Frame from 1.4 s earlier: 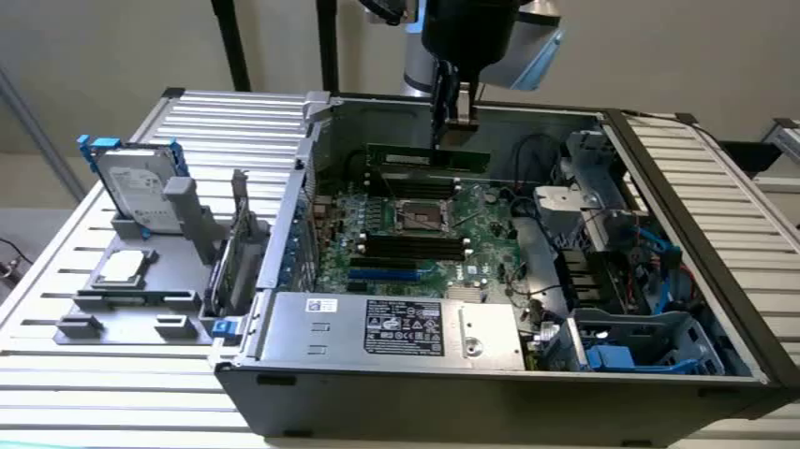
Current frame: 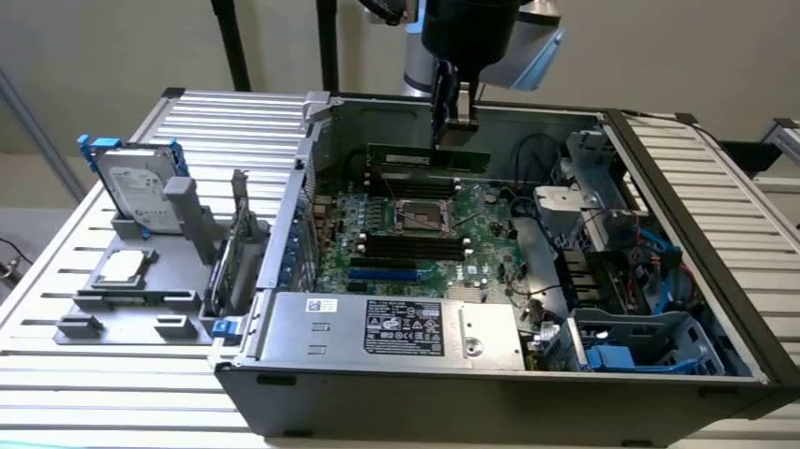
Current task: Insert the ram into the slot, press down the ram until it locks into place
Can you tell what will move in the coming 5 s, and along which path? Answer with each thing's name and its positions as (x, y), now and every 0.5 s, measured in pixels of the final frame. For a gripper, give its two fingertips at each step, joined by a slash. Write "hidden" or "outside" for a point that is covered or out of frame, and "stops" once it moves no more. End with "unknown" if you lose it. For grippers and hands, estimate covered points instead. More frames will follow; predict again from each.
green RAM stick: (428, 158) (427, 165) (426, 171) (425, 177) (424, 183) (423, 189) (422, 194) (422, 200) (422, 205) (422, 210) (422, 216)
gripper: (441, 152)/(441, 153) (440, 157)/(440, 158) (438, 163)/(438, 165) (437, 169)/(437, 171) (435, 175)/(436, 177) (434, 181)/(434, 183) (433, 186)/(433, 188) (432, 192)/(432, 194) (431, 197)/(431, 199) (430, 203)/(430, 205) (430, 208)/(430, 210)

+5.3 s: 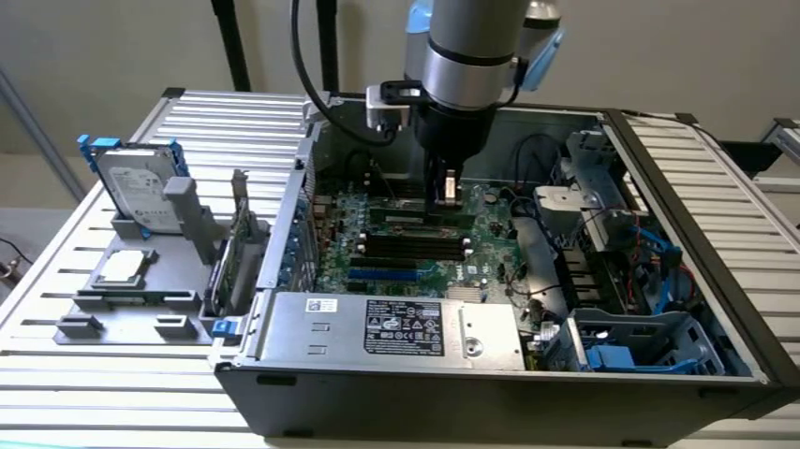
green RAM stick: (422, 220) (421, 226) (420, 231) (418, 234) (417, 237) (416, 240) stops
gripper: (429, 211)/(430, 213) (428, 217)/(429, 219) (427, 223)/(428, 224) (426, 228)/(426, 229) (423, 232)/(423, 234) stops

